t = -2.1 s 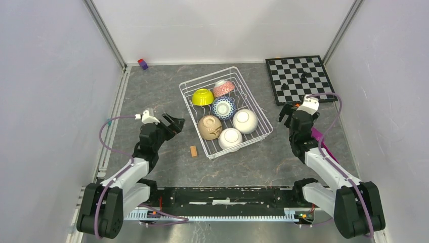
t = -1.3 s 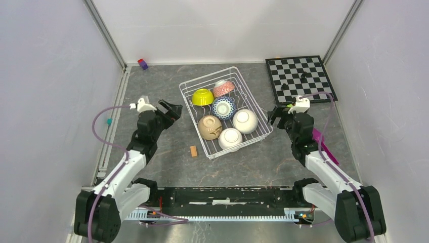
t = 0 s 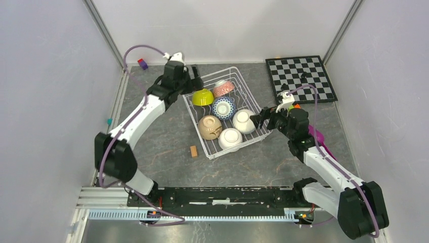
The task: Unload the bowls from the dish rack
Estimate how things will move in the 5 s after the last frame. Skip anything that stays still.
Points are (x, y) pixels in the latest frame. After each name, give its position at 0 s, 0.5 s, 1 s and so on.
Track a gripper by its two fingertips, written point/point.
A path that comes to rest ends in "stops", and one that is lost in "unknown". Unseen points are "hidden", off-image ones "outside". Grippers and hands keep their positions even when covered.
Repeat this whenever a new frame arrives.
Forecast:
pink bowl with dark floral interior: (224, 88) (224, 88) (224, 88) (224, 88) (223, 88) (223, 88) (220, 82) (222, 81) (230, 85) (241, 87) (247, 90)
robot's left gripper: (185, 87)/(202, 83) (198, 80)/(215, 82) (210, 80)/(224, 89) (217, 80)/(230, 90) (220, 83)/(230, 92) (220, 82)/(230, 90) (217, 74)/(227, 83) (219, 74)/(230, 81) (224, 76)/(233, 76) (235, 81)/(238, 79) (240, 86)/(241, 84)
robot's right gripper: (251, 116)/(266, 112) (253, 118)/(269, 113) (258, 121)/(274, 116) (258, 122)/(275, 117) (258, 123)/(274, 118) (258, 123)/(274, 118) (258, 123)/(275, 118) (258, 123)/(275, 118) (253, 113)/(266, 109) (249, 96)/(259, 93) (253, 92)/(253, 92)

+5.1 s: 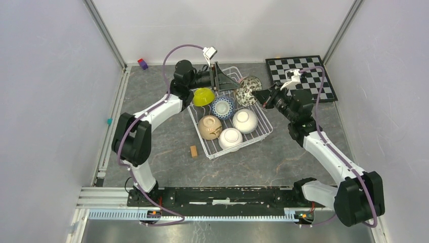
pink bowl with dark floral interior: (248, 91) (264, 100) (274, 109) (278, 115) (281, 120) stops
robot's left gripper: (240, 86)/(241, 85) (218, 84)/(229, 85) (191, 103)/(206, 97) (165, 114)/(180, 103) (166, 121)/(181, 110) (168, 119)/(183, 108) (178, 116)/(193, 109) (192, 101)/(209, 100) (193, 93)/(209, 100) (191, 92)/(204, 103) (195, 92)/(207, 104)
robot's right gripper: (253, 92)/(253, 92) (270, 97)/(270, 97) (296, 120)/(296, 120) (295, 124)/(295, 124) (289, 128)/(290, 130) (288, 124)/(294, 134) (290, 110)/(302, 123) (266, 104)/(280, 107) (264, 106)/(278, 105) stops

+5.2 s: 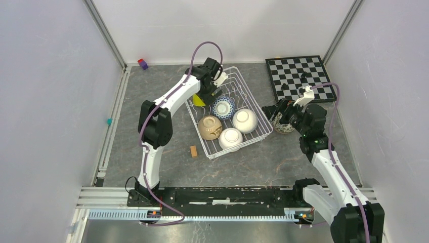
yellow-green bowl: (202, 97) (202, 97) (202, 97) (201, 95) (200, 93) (187, 89) (174, 92) (169, 106) (168, 117) (170, 121) (167, 123)
robot's left gripper: (195, 92)/(207, 104) (198, 91)/(210, 103) (199, 92)/(209, 103) (200, 90)/(208, 97) (198, 86)/(209, 92) (181, 87)/(192, 87) (168, 93)/(175, 87) (159, 111)/(164, 102) (164, 122)/(169, 113) (163, 127)/(169, 113) (157, 133)/(163, 122)

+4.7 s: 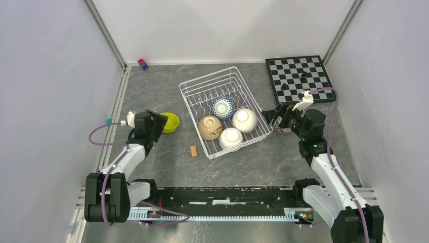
blue patterned bowl with red interior: (224, 108) (224, 108) (224, 108) (224, 108) (224, 108) (224, 108) (224, 108) (224, 109) (225, 110) (227, 113) (230, 117)
robot's left gripper: (159, 130)/(166, 117) (157, 133)/(161, 124) (145, 122)/(154, 108) (155, 110)/(167, 99) (199, 93)/(212, 90) (208, 95)/(222, 94) (216, 95)/(228, 96) (218, 99)/(229, 101) (221, 104)/(232, 106) (225, 104)/(234, 107) (229, 105)/(238, 108)
robot's right gripper: (263, 111)/(277, 111) (263, 112)/(277, 112) (265, 112)/(280, 112) (259, 110)/(274, 109) (235, 113)/(249, 109) (233, 114)/(247, 109) (241, 116)/(256, 110) (247, 118)/(263, 111) (247, 119)/(263, 112) (247, 119)/(263, 112) (245, 121)/(260, 115)

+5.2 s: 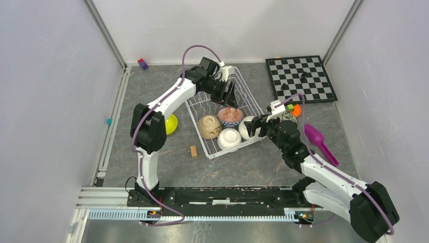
blue patterned bowl with red interior: (231, 117) (230, 117) (229, 117) (228, 116) (225, 115) (219, 116) hidden hidden (227, 120) (229, 120) hidden
robot's left gripper: (229, 106)/(238, 108) (234, 115)/(240, 119) (232, 119)/(238, 126) (232, 122)/(233, 123) (234, 119)/(234, 119) (228, 119)/(228, 119) (226, 126)/(226, 126) (227, 132)/(227, 132) (229, 137)/(229, 137) (225, 140)/(225, 140) (224, 140)/(224, 140)
robot's right gripper: (245, 121)/(260, 115) (250, 117)/(267, 112) (255, 116)/(271, 112) (255, 116)/(272, 112) (256, 116)/(274, 112) (250, 109)/(268, 104) (244, 105)/(258, 100) (249, 104)/(261, 101) (246, 99)/(254, 97) (230, 111)/(236, 106) (228, 117)/(233, 112)

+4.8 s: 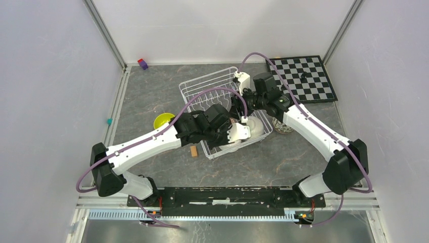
blue patterned bowl with red interior: (231, 120) hidden (237, 119) (246, 117) (271, 110) (293, 107) (296, 113) (289, 118) (284, 119) stops
robot's left gripper: (224, 141)/(224, 141) (226, 138)/(226, 138) (226, 123)/(229, 143) (217, 117)/(228, 137) (199, 117)/(217, 128) (195, 124)/(214, 131) (201, 127)/(220, 134) stops
robot's right gripper: (228, 115)/(234, 109) (229, 116)/(230, 116) (234, 112)/(234, 112) (255, 110)/(255, 110) (287, 107)/(287, 107) (311, 108)/(311, 108) (311, 115)/(311, 115) (303, 123)/(303, 123) (297, 125)/(297, 125) (294, 121)/(299, 125) (295, 108)/(309, 117)

